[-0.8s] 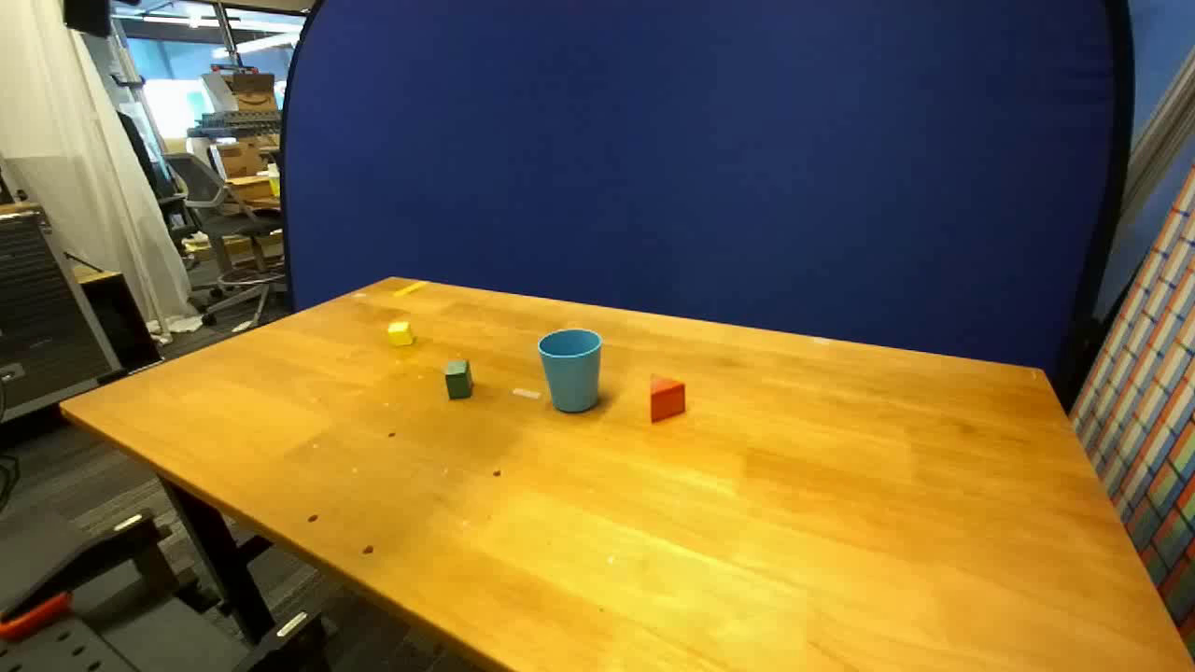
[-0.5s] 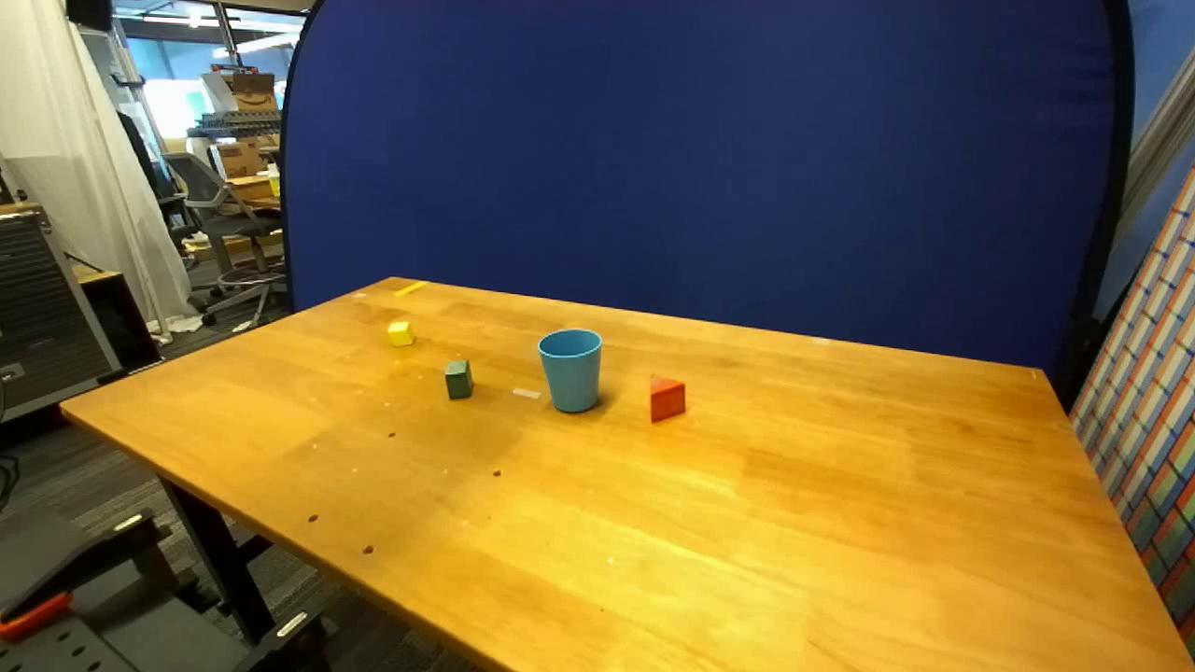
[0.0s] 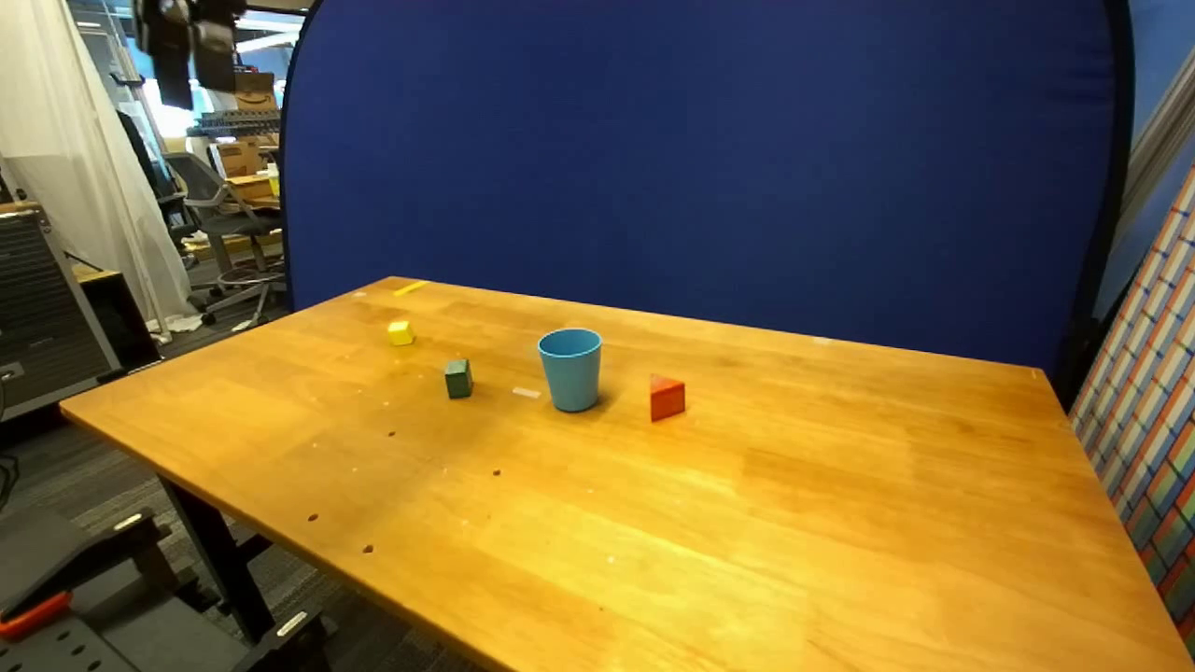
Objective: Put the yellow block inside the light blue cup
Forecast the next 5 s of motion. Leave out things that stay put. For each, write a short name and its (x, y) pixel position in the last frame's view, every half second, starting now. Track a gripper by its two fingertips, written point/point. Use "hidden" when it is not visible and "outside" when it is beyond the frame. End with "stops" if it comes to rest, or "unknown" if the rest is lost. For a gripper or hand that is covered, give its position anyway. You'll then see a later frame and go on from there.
yellow block: (400, 334) (400, 334) (400, 334) (400, 334) (400, 334) (401, 334) (415, 334) (453, 289) (500, 244) (538, 268) hidden
gripper: (217, 85)/(179, 106) (331, 242)/(281, 246) (392, 305)/(341, 307) (408, 333)/(359, 335) (419, 350)/(371, 355) (423, 340)/(377, 351) (426, 338)/(406, 344) (477, 295)/(460, 301) (526, 246)/(509, 252) (569, 277)/(552, 282) (583, 315)/(563, 319)

